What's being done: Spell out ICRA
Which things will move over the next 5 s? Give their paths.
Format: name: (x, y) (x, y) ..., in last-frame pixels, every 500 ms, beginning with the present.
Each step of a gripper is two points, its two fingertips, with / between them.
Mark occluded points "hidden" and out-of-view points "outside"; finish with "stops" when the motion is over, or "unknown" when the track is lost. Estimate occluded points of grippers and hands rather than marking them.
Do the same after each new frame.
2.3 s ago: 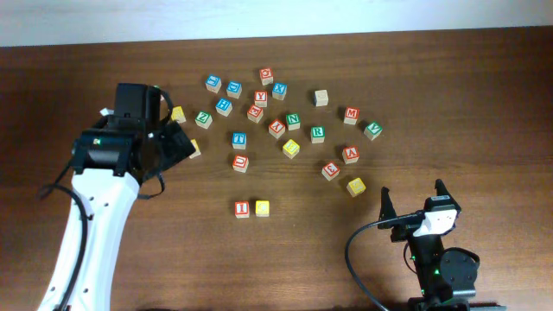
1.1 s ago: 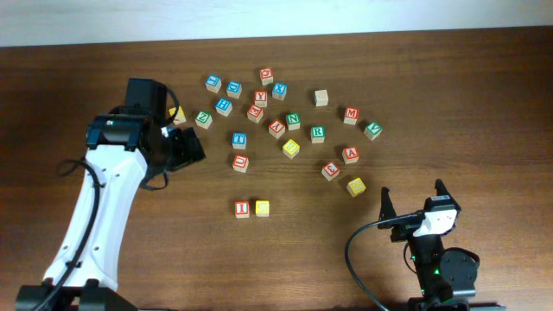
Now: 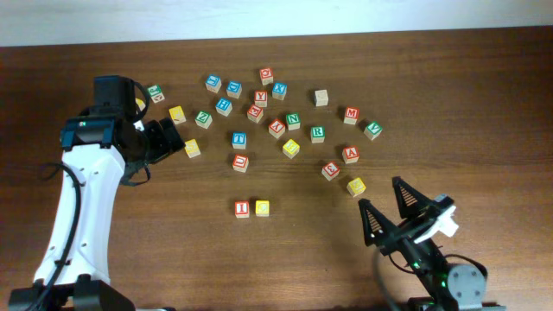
green R block: (318, 134) (318, 134) (318, 134) (318, 134) hidden hidden hidden (303, 194) hidden hidden hidden
robot's right gripper: (364, 199)/(392, 182) (401, 133)/(446, 112) (298, 119)/(333, 111) (307, 118)/(336, 117) (305, 136)/(328, 134) (309, 135)/(322, 133) (312, 133)/(318, 132) (329, 164)/(337, 164) (280, 201)/(287, 201) (279, 205)/(288, 205) (276, 208)/(290, 208)

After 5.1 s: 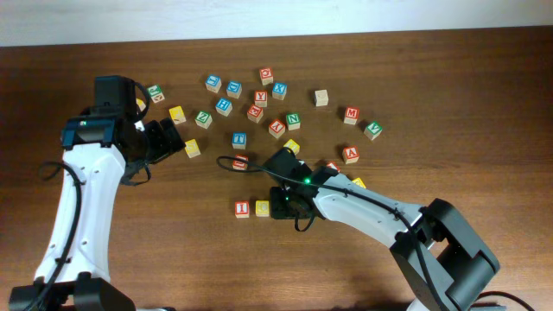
robot's left gripper: (138, 166)/(177, 144) (138, 166)/(177, 144) (138, 166)/(177, 144) (138, 166)/(177, 144) (141, 166)/(179, 143) (220, 169)/(257, 155) (188, 166)/(230, 154) (186, 165)/(228, 154) (185, 180)/(227, 168) (201, 185)/(244, 176) (215, 177)/(257, 171)
robot's right gripper: (276, 209)/(288, 209) (273, 207)/(287, 207) (321, 152)/(345, 155) (409, 123)/(452, 141) stops

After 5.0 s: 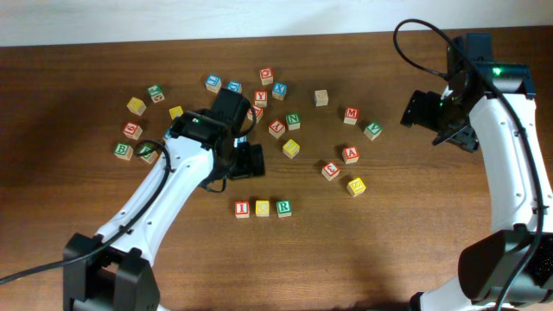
robot's left gripper: (215, 177)/(257, 171) (218, 155)/(259, 149) (195, 143)/(236, 131) (176, 156)/(217, 141) stops
robot's right gripper: (408, 123)/(451, 141) (408, 123)/(451, 141) (408, 123)/(451, 141) (408, 123)/(451, 141) (408, 123)/(451, 141) (408, 123)/(451, 141) (408, 123)/(451, 141) (398, 117)/(438, 136) (337, 101)/(375, 107) (333, 127)/(365, 130) (340, 150)/(367, 149)

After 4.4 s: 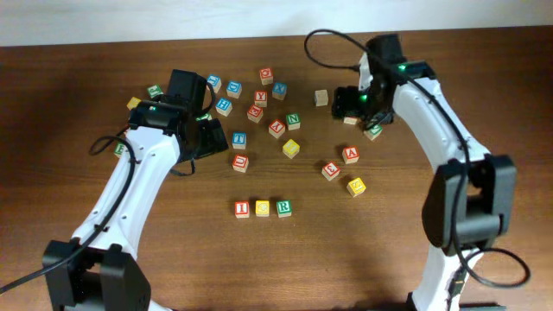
red A block: (350, 155) (350, 155) (350, 155) (352, 155) (355, 148) (315, 179) hidden hidden (329, 204) (329, 204) hidden
robot's right gripper: (333, 113)/(365, 116) (339, 149)/(370, 149) (342, 155)/(362, 154) (344, 155)/(354, 154) (348, 147)/(357, 146) (311, 173)/(321, 171) (309, 209)/(321, 208) (314, 196)/(314, 196) (312, 194)/(312, 194) (322, 185)/(322, 185) (318, 201)/(318, 201)

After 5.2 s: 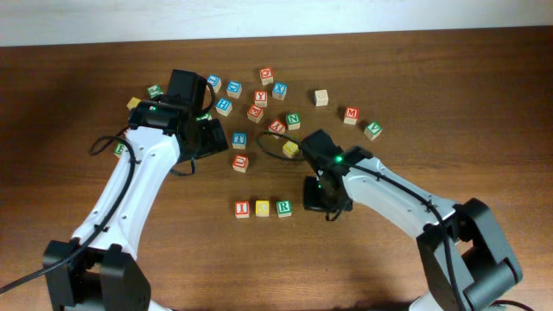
red A block: hidden (335, 208) (335, 208) (327, 204) (323, 204) (325, 210) hidden hidden hidden (321, 193) (321, 193)
robot's right gripper: (318, 206)/(318, 206) (320, 208)/(340, 206) (324, 208)/(345, 205) (325, 209)/(332, 208) (313, 220)/(317, 221) (338, 204)/(350, 211) (323, 225)/(323, 225) (321, 231)/(321, 231) (333, 220)/(333, 220) (335, 189)/(335, 189) (325, 175)/(325, 175)

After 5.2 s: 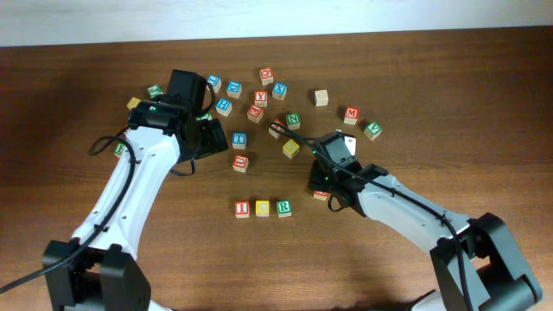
red A block: (321, 193) (321, 190) (321, 193) (321, 200) (321, 206) (311, 207) (302, 207) stops
robot's left gripper: (174, 157)/(216, 144) (174, 157)/(216, 144) (174, 157)/(216, 143) (174, 157)/(215, 143) (174, 157)/(215, 143) (174, 157)/(216, 144) (174, 157)/(215, 143) (174, 157)/(215, 144) (194, 161)/(229, 149) (208, 210)/(208, 210) (223, 216)/(223, 216)
robot's right gripper: (323, 174)/(323, 174) (321, 164)/(321, 164) (321, 179)/(321, 179) (307, 189)/(307, 189) (339, 202)/(339, 202) (320, 210)/(321, 210) (310, 205)/(310, 205) (339, 178)/(341, 178) (352, 165)/(395, 176) (337, 192)/(340, 193) (325, 205)/(325, 205)

